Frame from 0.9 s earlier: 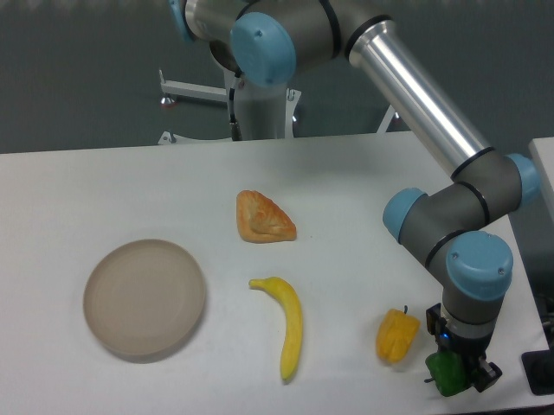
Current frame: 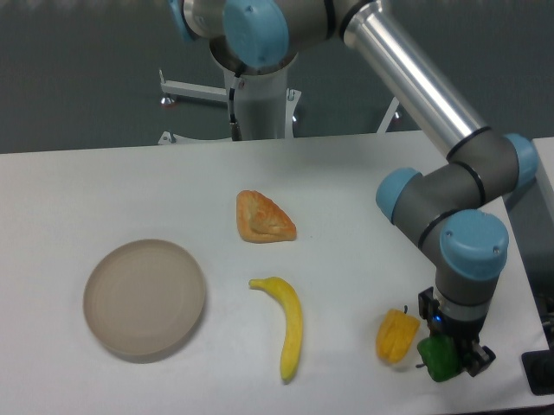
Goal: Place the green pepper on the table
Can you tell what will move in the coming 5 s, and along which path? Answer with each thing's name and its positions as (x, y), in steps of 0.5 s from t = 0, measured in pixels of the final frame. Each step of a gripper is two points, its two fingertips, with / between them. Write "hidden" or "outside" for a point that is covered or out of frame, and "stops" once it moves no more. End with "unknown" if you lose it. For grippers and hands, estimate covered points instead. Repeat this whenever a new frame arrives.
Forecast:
green pepper: (441, 357) (426, 305) (411, 261) (393, 251) (375, 240) (368, 236) stops
gripper: (457, 365)/(441, 345) (445, 310)/(428, 292) (421, 265)/(408, 247) (393, 244)/(382, 227) (382, 243)/(369, 228) (379, 242)/(365, 228) stops

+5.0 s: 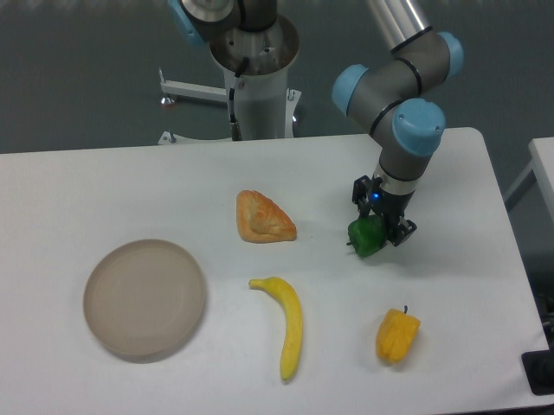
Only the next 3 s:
gripper: (381, 242)/(365, 225) (380, 242)/(364, 225) (381, 243)/(363, 224) (384, 245)/(361, 221) (391, 247)/(362, 216) (419, 250)/(387, 220) (458, 252)/(420, 223)

